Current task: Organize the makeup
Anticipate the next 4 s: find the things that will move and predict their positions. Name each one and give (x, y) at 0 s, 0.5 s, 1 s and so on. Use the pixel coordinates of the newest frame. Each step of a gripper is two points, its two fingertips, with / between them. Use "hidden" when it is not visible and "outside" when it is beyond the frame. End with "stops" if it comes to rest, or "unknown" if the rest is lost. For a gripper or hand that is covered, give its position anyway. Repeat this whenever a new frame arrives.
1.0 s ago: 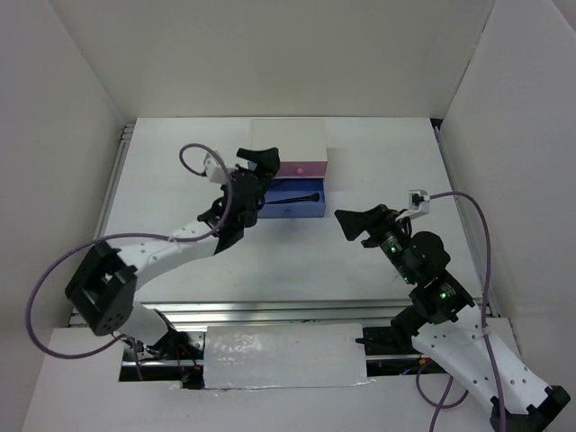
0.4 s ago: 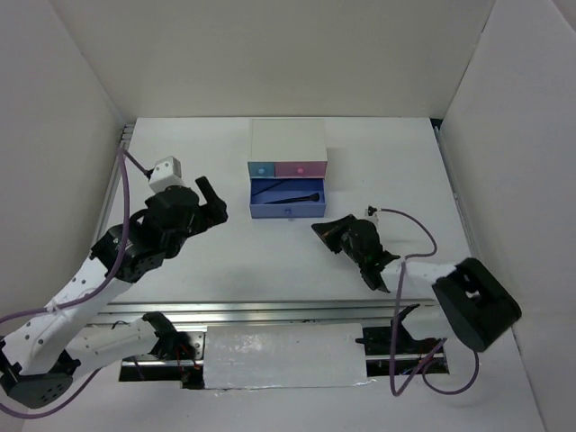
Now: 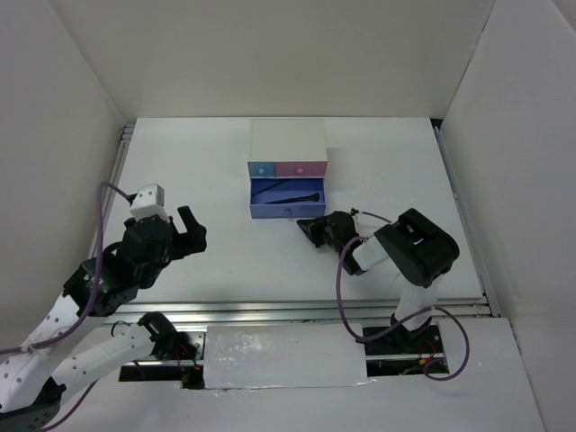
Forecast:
wide dark blue drawer: (287, 198) (286, 195) (287, 191) (287, 185) stops
robot's left gripper: (171, 234)/(206, 227) (175, 236)/(209, 230) (177, 236)/(210, 231) (177, 236)/(210, 231) (177, 236)/(211, 231) (176, 236)/(210, 231) (173, 232)/(208, 223) (146, 206)/(181, 189) (121, 238)/(157, 222)
robot's right gripper: (300, 220)/(300, 220) (292, 211)/(292, 211) (291, 202)/(291, 202) (289, 190)/(289, 190) (289, 190)/(289, 190) (292, 195)/(292, 195) (310, 189)/(316, 201) (369, 185)/(398, 193) (408, 223)/(438, 229)

